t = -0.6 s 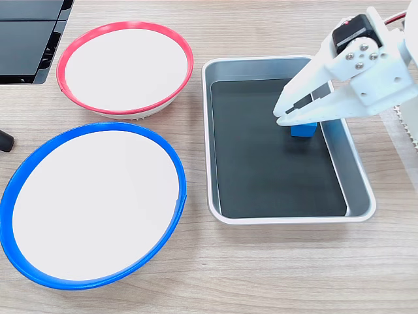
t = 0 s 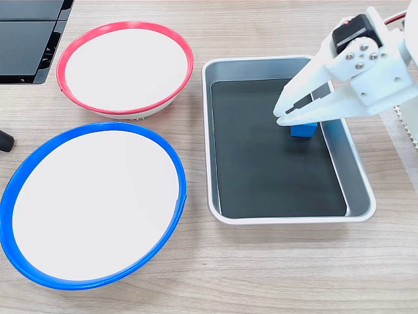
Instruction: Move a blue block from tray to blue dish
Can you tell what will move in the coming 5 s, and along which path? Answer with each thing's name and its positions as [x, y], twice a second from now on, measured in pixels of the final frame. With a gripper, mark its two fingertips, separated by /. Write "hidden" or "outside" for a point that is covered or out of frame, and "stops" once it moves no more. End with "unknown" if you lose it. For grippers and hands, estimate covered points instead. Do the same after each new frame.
blue block: [304, 123] [304, 123] [304, 123] [304, 123] [302, 122] [289, 116] [215, 119] [89, 183] [104, 226] stops
white robot gripper: [278, 122]/[275, 114] [284, 90]/[282, 83] [291, 57]/[289, 53] [337, 80]/[331, 58] [318, 126]/[306, 93] [294, 130]/[287, 101] [211, 132]/[220, 107] [72, 177]/[98, 154] [115, 125]/[127, 106] [193, 72]/[186, 65] [262, 115]/[260, 107]

